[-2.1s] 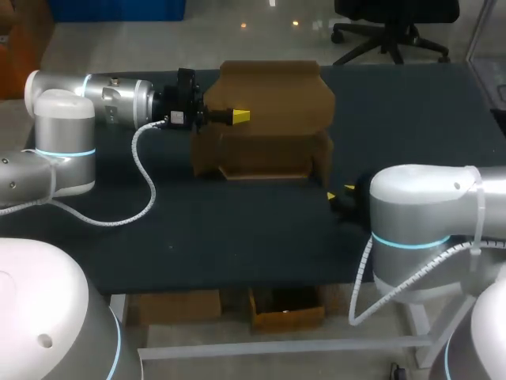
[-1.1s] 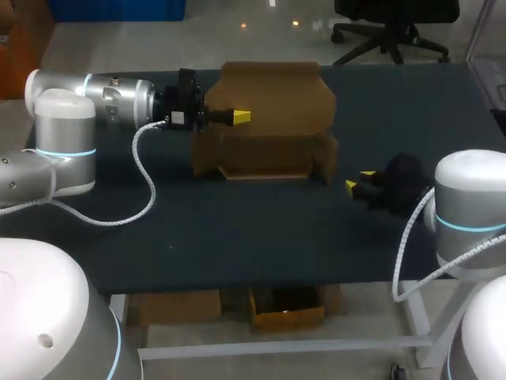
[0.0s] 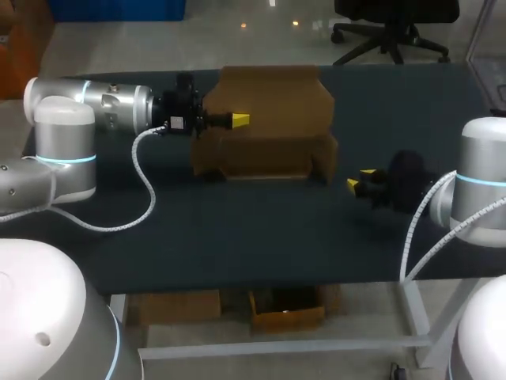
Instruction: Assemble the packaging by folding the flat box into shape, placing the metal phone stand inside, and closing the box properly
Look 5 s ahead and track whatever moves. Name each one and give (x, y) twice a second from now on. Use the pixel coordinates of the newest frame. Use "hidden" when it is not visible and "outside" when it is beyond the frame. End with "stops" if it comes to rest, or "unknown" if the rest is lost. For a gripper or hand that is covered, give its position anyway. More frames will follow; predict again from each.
robot's right gripper: (361, 179) (360, 179) (359, 179) (353, 171) (345, 161) (332, 154) (323, 160) (318, 166) (310, 167) (315, 179) (326, 187)

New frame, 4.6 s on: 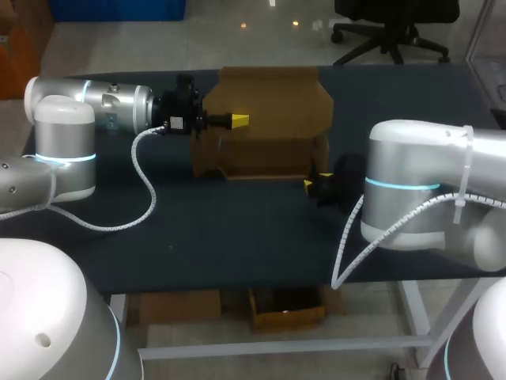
robot's right gripper: (318, 181) (327, 188) (336, 187) (351, 178) (364, 166) (367, 159) (359, 154) (353, 151) (344, 149) (335, 148) (330, 149)

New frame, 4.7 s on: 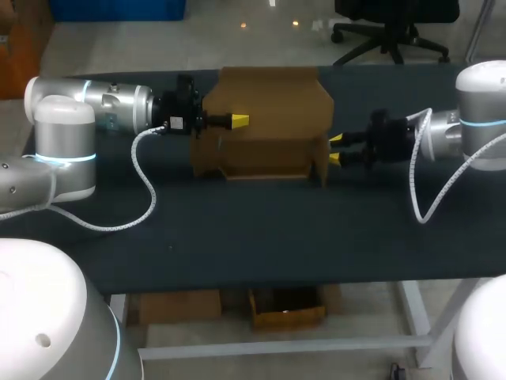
robot's right gripper: (333, 149) (328, 149) (324, 153) (320, 157) (318, 157) (315, 157) (316, 159) (314, 159) (313, 158) (312, 156) (310, 154)

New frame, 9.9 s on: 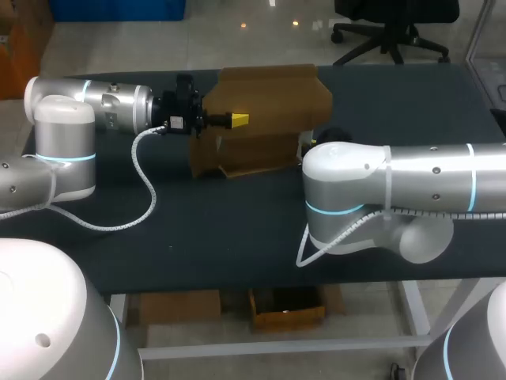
cardboard mailer box: (262, 120) (265, 121) (268, 122) (272, 125) (281, 140) (292, 131) (300, 124) (306, 114) (307, 107) (302, 108) (297, 111)
robot's left gripper: (242, 118) (242, 118) (243, 118) (242, 119) (238, 127) (220, 141) (207, 153) (199, 161) (197, 158) (198, 155) (199, 149)
robot's right gripper: (310, 145) (310, 145) (311, 146) (313, 148) (319, 143) (329, 137) (333, 132) (332, 135) (336, 134) (343, 132) (350, 143)

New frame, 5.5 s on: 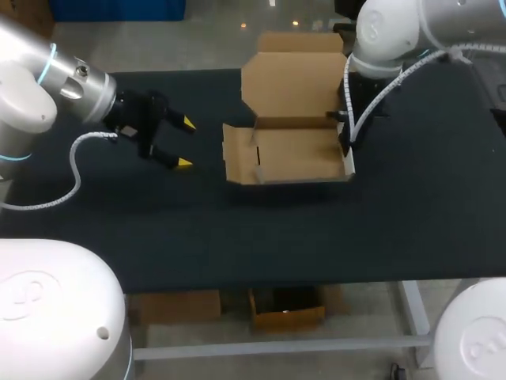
cardboard mailer box: (292, 115) (289, 116) (290, 127) (289, 138) (286, 148) (284, 153) stops
robot's right gripper: (350, 151) (348, 151) (349, 158) (347, 170) (343, 178) (343, 182) stops

